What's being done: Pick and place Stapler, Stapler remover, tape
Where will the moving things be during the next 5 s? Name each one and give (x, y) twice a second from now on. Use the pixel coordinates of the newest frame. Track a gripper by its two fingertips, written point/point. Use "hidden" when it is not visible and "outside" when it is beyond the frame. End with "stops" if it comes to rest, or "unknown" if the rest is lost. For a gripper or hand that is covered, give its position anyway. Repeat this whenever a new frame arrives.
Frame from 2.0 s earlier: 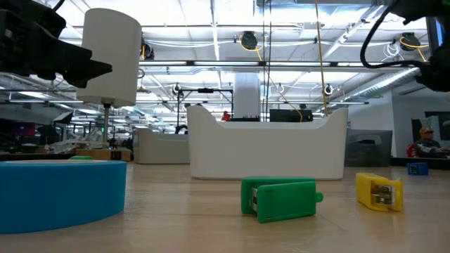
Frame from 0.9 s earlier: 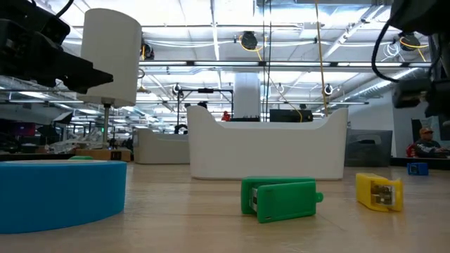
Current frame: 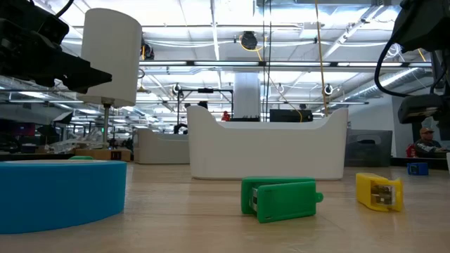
white and light green stapler: (449, 162) hidden hidden hidden (431, 126) (360, 90) (328, 89) hidden hidden hidden hidden
robot's right gripper: outside outside outside outside outside (352, 92)/(361, 95) (337, 101)/(343, 102) (337, 135)/(344, 135) (340, 143)/(347, 143) stops

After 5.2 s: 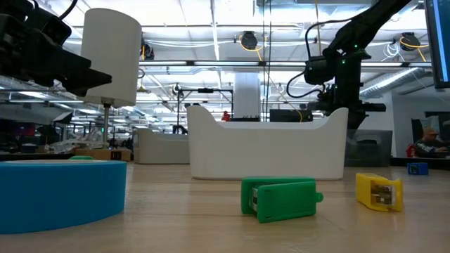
robot's right gripper: (342, 144)/(349, 144) (341, 144)/(349, 144) (341, 153)/(349, 153) (338, 153)/(347, 153) (338, 153)/(347, 153) (336, 148)/(345, 148) (343, 148)/(352, 149) (337, 147)/(352, 149) (323, 116)/(331, 120) (347, 74)/(348, 74) (407, 123)/(407, 123)

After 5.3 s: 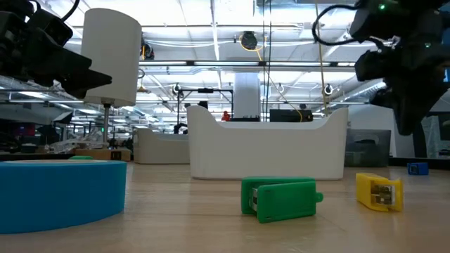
robot's left gripper: (109, 81)/(91, 67) (109, 81)/(91, 67) (109, 80)/(91, 68) (108, 81)/(89, 66) (101, 79)/(78, 61) stops
robot's right gripper: (404, 141)/(404, 141) (418, 164)/(418, 164) (432, 148)/(434, 149) (420, 146)/(436, 150) (388, 147)/(411, 151) (371, 143)/(391, 148) (344, 139)/(361, 146) (397, 144)/(423, 147) (406, 145)/(432, 147) (404, 153)/(429, 154) (404, 175)/(429, 178)

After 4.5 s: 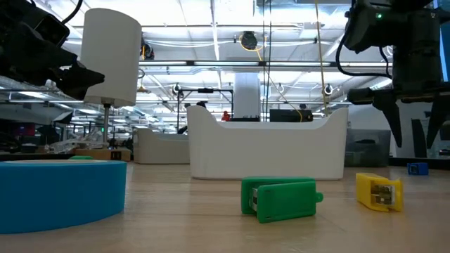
small blue stapler: (418, 169) (418, 169) (418, 169) (418, 169) (420, 169) (379, 151) hidden hidden hidden hidden hidden
robot's right gripper: (404, 153)/(429, 154) (404, 175)/(429, 178) (405, 181)/(430, 186) (404, 182)/(429, 186) (413, 183)/(427, 185) (386, 167)/(395, 170) (320, 90)/(324, 94) (324, 111)/(328, 113) (318, 136)/(322, 138) (323, 145)/(327, 146) (324, 146)/(331, 147)

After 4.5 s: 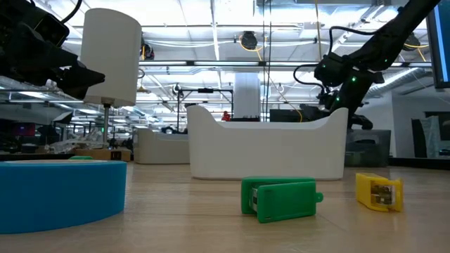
robot's right gripper: (323, 145)/(327, 146) (324, 146)/(331, 147) (321, 141)/(330, 143) (291, 113)/(296, 120) (304, 80)/(298, 90) (297, 24)/(281, 35) (370, 86)/(330, 90) (405, 174)/(348, 162) (408, 166)/(329, 149) (396, 229)/(322, 201) (377, 227)/(320, 207)

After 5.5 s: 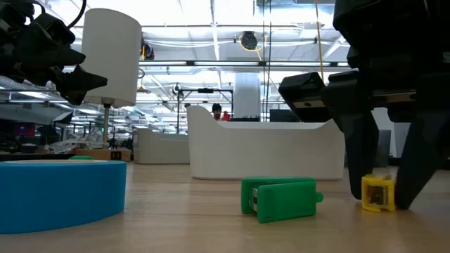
small yellow stapler: (378, 193) (326, 49) (325, 67) (325, 86) (325, 97) hidden hidden hidden hidden hidden hidden
robot's right gripper: (364, 222)/(339, 214) (323, 67)/(312, 68) (306, 28)/(308, 27) (312, 71)/(315, 70) (329, 110)/(332, 109) (340, 133)/(343, 131) (344, 148)/(348, 147) (336, 147)/(342, 145) (333, 146)/(342, 145) (311, 112)/(316, 115) (330, 27)/(317, 43)

